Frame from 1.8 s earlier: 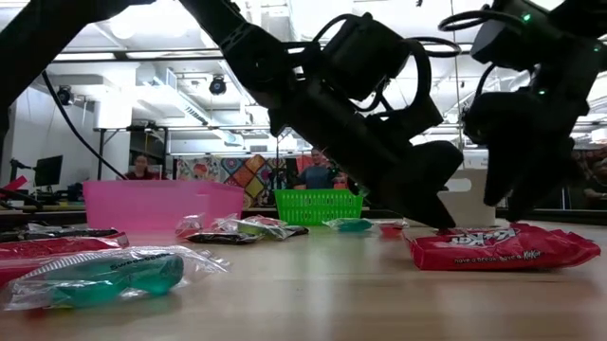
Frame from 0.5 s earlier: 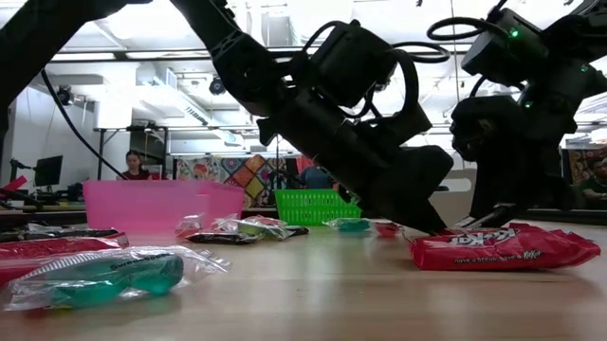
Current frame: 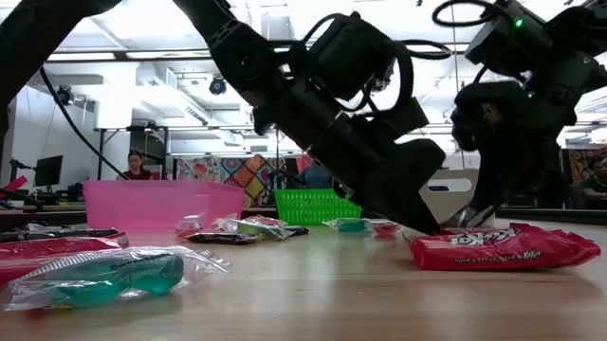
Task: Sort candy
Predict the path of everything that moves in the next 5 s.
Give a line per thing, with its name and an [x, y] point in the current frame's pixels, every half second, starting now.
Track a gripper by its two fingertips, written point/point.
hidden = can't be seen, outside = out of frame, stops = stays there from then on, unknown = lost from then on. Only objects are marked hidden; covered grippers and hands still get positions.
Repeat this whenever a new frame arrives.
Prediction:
dark brown Hershey's chocolate bar: [469, 219] [444, 129] [427, 122] [443, 161] [436, 175] hidden hidden hidden hidden hidden hidden
yellow-green candy in clear wrapper: [260, 228] [260, 228] [260, 228] [260, 228] [260, 228] [260, 228] [260, 228] [260, 228] [260, 228] [262, 221] [266, 211]
robot's left gripper: [434, 225]/[434, 225] [430, 159]/[430, 159] [382, 84]/[382, 84] [327, 51]/[327, 51] [321, 69]/[321, 69] [284, 107]/[284, 107] [231, 132]/[229, 128] [258, 140]/[259, 130] [252, 179]/[253, 173] [261, 229]/[260, 234] [263, 227]/[263, 228]
robot's right gripper: [476, 207]/[477, 208] [446, 124]/[447, 126] [432, 113]/[432, 114] [446, 159]/[446, 159] [427, 177]/[429, 177] [415, 114]/[420, 116] [430, 78]/[433, 85] [441, 92]/[442, 100] [435, 88]/[435, 97] stops

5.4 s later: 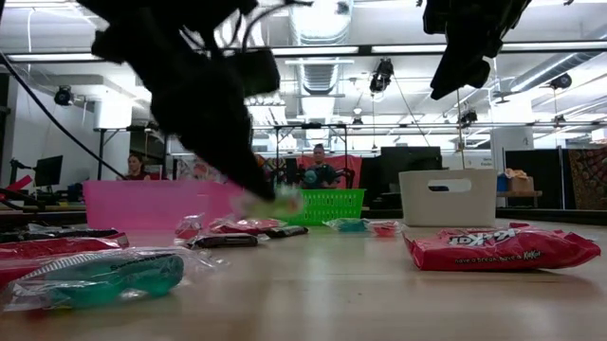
yellow-green candy in clear wrapper: [268, 204] [292, 132] [305, 158] [308, 158] hidden hidden hidden hidden hidden hidden hidden
robot's left gripper: [271, 192]/[271, 192] [295, 123]/[295, 123] [302, 151]/[302, 151] [303, 152]/[305, 152] [306, 142]/[312, 141] [293, 109]/[298, 103] [255, 98]/[257, 85] [173, 157]/[172, 143] [86, 200]/[91, 197] [71, 234]/[75, 241] [72, 238]/[73, 244]

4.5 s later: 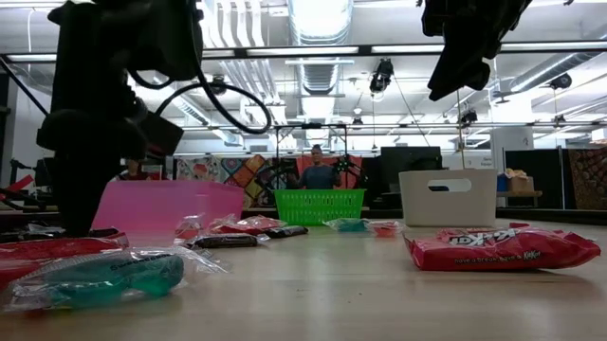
dark brown Hershey's chocolate bar: [74, 235] [74, 234] [81, 235] [95, 237] [98, 238] [98, 238] [98, 238] [97, 234] [99, 228] [103, 224] [164, 161]
robot's left gripper: [71, 234]/[75, 241] [72, 238]/[73, 244] [73, 235]/[72, 236] [149, 167]/[149, 167] [155, 164]/[155, 164] [116, 196]/[105, 196] [100, 200]/[84, 207] [97, 224]/[82, 234] [91, 241]/[84, 247] [93, 238]/[92, 238] [157, 178]/[157, 178]
robot's right gripper: [431, 89]/[432, 98] [432, 90]/[432, 99] [432, 91]/[432, 99] [436, 105]/[436, 113] [439, 103]/[438, 112] [438, 99]/[436, 108] [438, 99]/[436, 108] [438, 100]/[435, 109] [434, 97]/[432, 107] [433, 97]/[431, 107] [427, 96]/[425, 106]

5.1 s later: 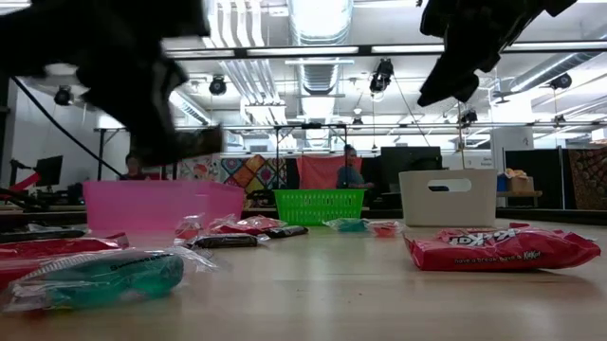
dark brown Hershey's chocolate bar: [178, 146] [305, 41] [349, 23] [379, 25] [386, 25] [386, 30] [387, 59] [437, 147] [440, 169] hidden hidden
robot's left gripper: [181, 155]/[181, 156] [307, 55]/[307, 55] [348, 39]/[349, 39] [382, 40]/[383, 39] [392, 35]/[393, 34] [392, 35]/[394, 34] [375, 59]/[391, 52] [324, 103]/[338, 102] [293, 114]/[304, 117] [250, 149]/[257, 151] [169, 168]/[173, 171]
robot's right gripper: [422, 92]/[420, 102] [402, 44]/[394, 57] [401, 1]/[391, 17] [396, 6]/[387, 22] [380, 13]/[373, 26] [377, 16]/[376, 17] [376, 53]/[376, 54] [425, 137]/[426, 137] [431, 158]/[433, 158] [424, 159]/[434, 158] [424, 159]/[435, 158]

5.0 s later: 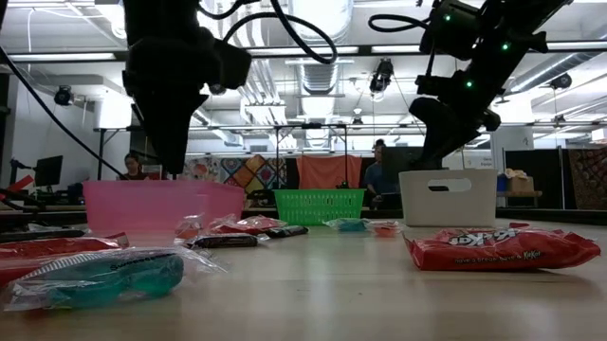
red KitKat packet: [53, 250] [53, 250] [53, 250] [52, 247] [54, 231] [76, 177] [133, 182] [178, 186] hidden hidden hidden
robot's left gripper: [169, 168]/[173, 171] [112, 169]/[101, 166] [59, 186]/[24, 169] [94, 208]/[76, 202] [100, 256]/[87, 260] [148, 149]/[148, 149] [216, 134]/[216, 134] [186, 184]/[190, 185] [185, 183]/[192, 185] [230, 129]/[235, 128] [247, 88]/[251, 88]
robot's right gripper: [424, 159]/[435, 158] [424, 159]/[435, 158] [416, 150]/[425, 150] [412, 147]/[421, 149] [412, 147]/[420, 148] [412, 147]/[419, 147] [408, 139]/[414, 140] [404, 136]/[409, 136] [399, 128]/[403, 130] [392, 111]/[394, 115] [394, 102]/[391, 107]

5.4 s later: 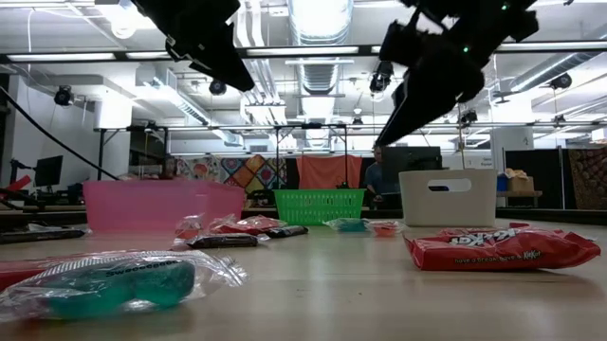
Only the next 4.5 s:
teal candy in clear wrapper: [350, 225] [350, 225] [350, 225] [350, 222] [339, 191] [332, 148] [325, 169] [319, 172] [316, 175] hidden
robot's left gripper: [247, 87]/[251, 87] [247, 87]/[252, 87] [247, 88]/[251, 87] [246, 90]/[250, 89] [246, 89]/[250, 88] [245, 88]/[250, 88] [234, 89]/[237, 91] [254, 71]/[255, 70] [265, 95]/[265, 95] [262, 102]/[262, 102]
robot's right gripper: [383, 144]/[379, 145] [352, 192]/[349, 185] [351, 219]/[349, 211] [351, 225]/[351, 225] [334, 178]/[334, 178] [331, 143]/[331, 143] [322, 162]/[322, 162] [317, 166]/[317, 166] [313, 166]/[313, 166] [312, 164]/[314, 166]

